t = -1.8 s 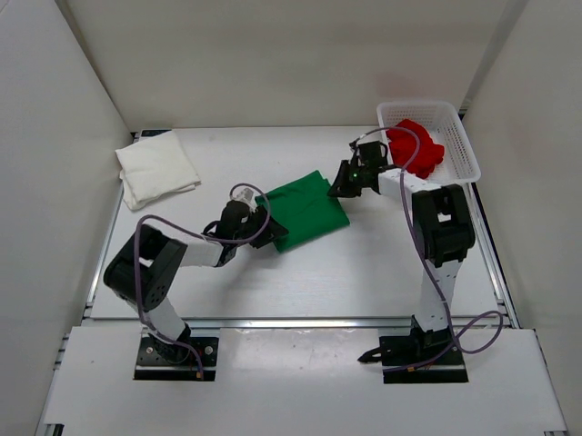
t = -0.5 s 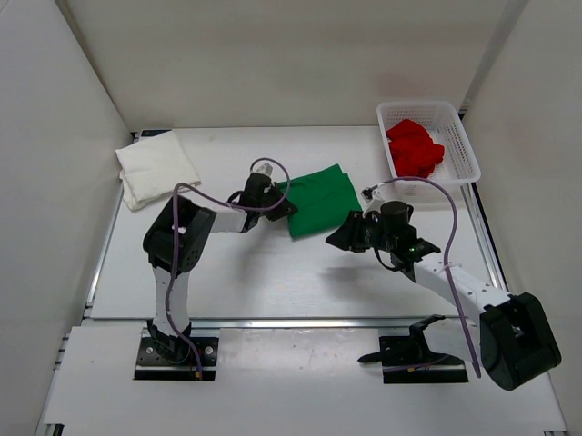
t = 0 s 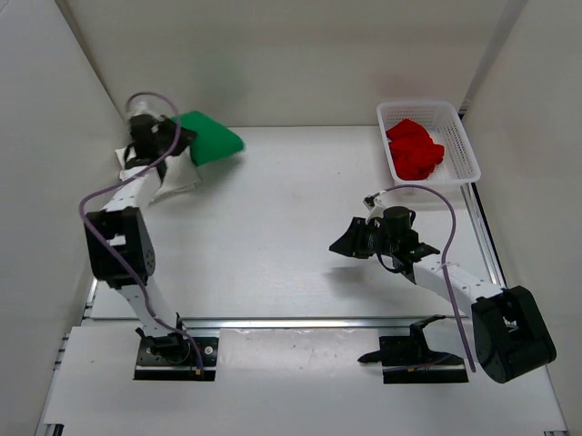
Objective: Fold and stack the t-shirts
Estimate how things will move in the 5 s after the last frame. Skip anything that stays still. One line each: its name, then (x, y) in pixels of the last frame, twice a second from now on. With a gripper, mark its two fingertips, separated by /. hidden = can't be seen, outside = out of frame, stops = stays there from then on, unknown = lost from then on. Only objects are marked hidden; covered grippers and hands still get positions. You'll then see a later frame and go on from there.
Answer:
green t-shirt: (208, 138) (146, 166) stops
robot's left gripper: (195, 135)/(198, 133) (175, 209)/(186, 186) (242, 203)/(268, 199) (257, 197)/(283, 196) (275, 191)/(302, 200) (277, 178)/(302, 185) (298, 180)/(324, 189) (293, 186)/(316, 194) (282, 168)/(307, 170) (266, 184)/(290, 181) (267, 202)/(270, 201)
robot's right gripper: (329, 248)/(333, 248) (327, 248)/(334, 247) (336, 206)/(361, 206) (336, 193)/(362, 191) (326, 193)/(353, 187) (327, 185)/(353, 179) (325, 183)/(351, 178) (324, 188)/(350, 183) (325, 178)/(352, 176) (336, 169)/(336, 169) (340, 174)/(343, 174)

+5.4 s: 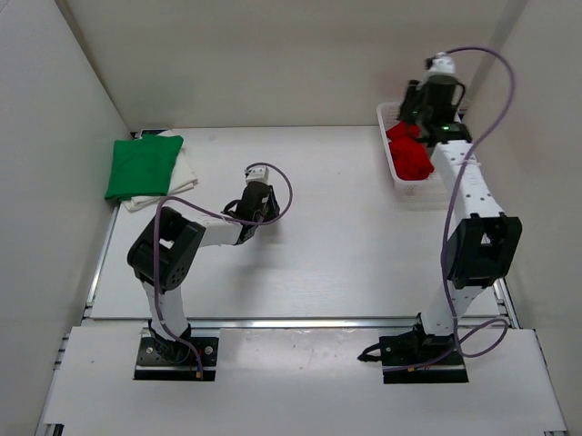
red t-shirt: (414, 150) (414, 150) (414, 150) (367, 152) (310, 155) (291, 243) (291, 245) (291, 245) (293, 240) (297, 213) (299, 200)
robot's left gripper: (272, 208)/(279, 207) (270, 224)/(278, 223) (270, 232)/(278, 232) (265, 235)/(273, 234) (228, 217)/(237, 214) (228, 231)/(237, 227) (223, 252)/(237, 249) (227, 269)/(242, 266) (236, 238)/(237, 238) (236, 147)/(240, 145) (207, 211)/(213, 205)
robot's right gripper: (402, 107)/(410, 108) (413, 158)/(426, 162) (412, 160)/(415, 161) (423, 107)/(423, 107) (353, 74)/(353, 74) (360, 166)/(365, 168) (301, 243)/(307, 241) (315, 276)/(320, 273) (356, 239)/(356, 239) (368, 240)/(368, 240) (365, 242)/(365, 242)

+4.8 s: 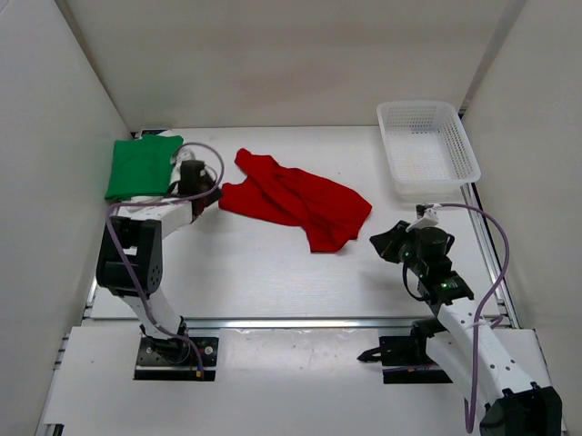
red t-shirt: (299, 200) (299, 200) (298, 198) (297, 196) (291, 206) (284, 220) (282, 221) (281, 222) (281, 221) (275, 219) (269, 217)
robot's left gripper: (214, 194)/(221, 189) (214, 189)/(223, 182) (226, 186)/(234, 181) (234, 185)/(234, 185) (200, 166)/(200, 166) (195, 229)/(196, 227) (185, 252)/(193, 243) (198, 241)/(198, 241) (202, 201)/(202, 201) (163, 109)/(163, 109) (145, 114)/(145, 114)
robot's right gripper: (370, 238)/(370, 238) (361, 246)/(361, 246) (337, 232)/(354, 233) (342, 209)/(342, 209) (337, 130)/(337, 130) (366, 257)/(366, 257) (363, 260)/(363, 260) (361, 259)/(361, 259) (360, 245)/(360, 245) (393, 128)/(393, 128) (374, 115)/(374, 115)

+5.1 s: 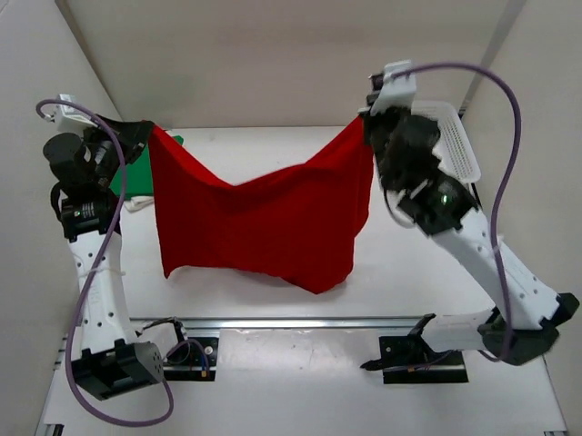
red t-shirt: (268, 216) (273, 158) (284, 119) (287, 167) (283, 218) (285, 214) (285, 207) (284, 205) (284, 204) (290, 207) (299, 210)
robot's left gripper: (150, 122)/(150, 122) (188, 121)/(188, 121) (132, 52)/(132, 52) (184, 210)/(184, 210) (193, 253)/(193, 253) (186, 235)/(186, 235) (188, 217)/(188, 217) (176, 225)/(180, 217) (190, 249)/(194, 242) (194, 239)/(194, 239) (191, 262)/(192, 260)
robot's right gripper: (375, 102)/(375, 102) (368, 87)/(368, 87) (417, 14)/(417, 14) (385, 226)/(385, 226) (370, 267)/(370, 267) (378, 235)/(378, 235) (368, 193)/(368, 193) (366, 199)/(368, 200) (371, 248)/(379, 250) (377, 246)/(377, 246) (392, 259)/(394, 260)

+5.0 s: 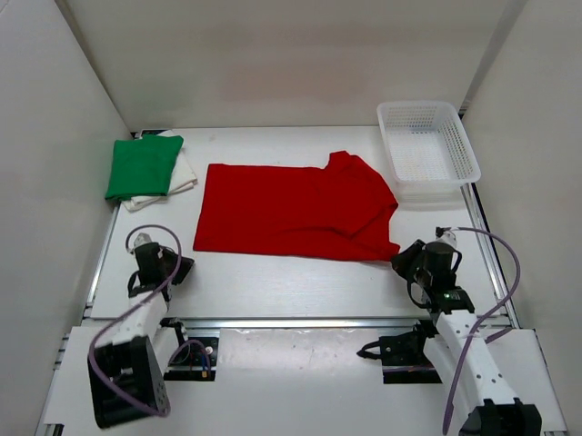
red t-shirt: (299, 210) (299, 210) (299, 210) (298, 210) (296, 211) (294, 213) (292, 234) (291, 242) stops
robot's left gripper: (191, 262)/(192, 260) (214, 238)/(218, 234) (234, 228)/(237, 225) (219, 244)/(221, 241) (225, 235)/(229, 233) (224, 239)/(226, 237) (207, 260)/(210, 256) (214, 192)/(219, 188) (207, 193)/(212, 189) (199, 192)/(203, 188) (199, 197)/(204, 193)
robot's right gripper: (392, 259)/(394, 260) (368, 245)/(368, 245) (355, 241)/(355, 241) (345, 230)/(345, 230) (325, 196)/(325, 196) (330, 243)/(330, 243) (330, 275)/(331, 274) (353, 175)/(359, 176) (356, 188)/(356, 188) (316, 233)/(324, 230) (344, 211)/(348, 211)

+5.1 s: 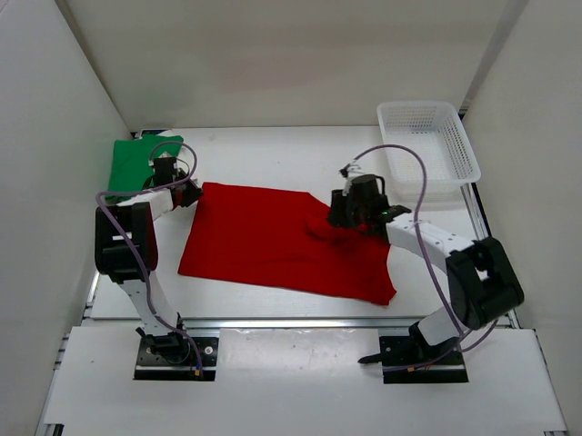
robot's left gripper: (199, 197)/(203, 192) (198, 197)/(203, 193) (199, 197)/(203, 193) (196, 195)/(202, 190) (202, 182)/(210, 178) (200, 184)/(211, 178) (191, 189)/(202, 182) (198, 186)/(207, 181) (202, 185)/(202, 185) (187, 188)/(187, 188) (182, 213)/(182, 213)
robot's right gripper: (326, 218)/(333, 217) (303, 218)/(310, 215) (311, 212)/(311, 212) (366, 182)/(366, 182) (368, 166)/(368, 166) (364, 175)/(364, 175) (363, 175)/(363, 175) (362, 174)/(362, 174) (364, 177)/(364, 177) (375, 204)/(375, 204) (369, 239)/(369, 239)

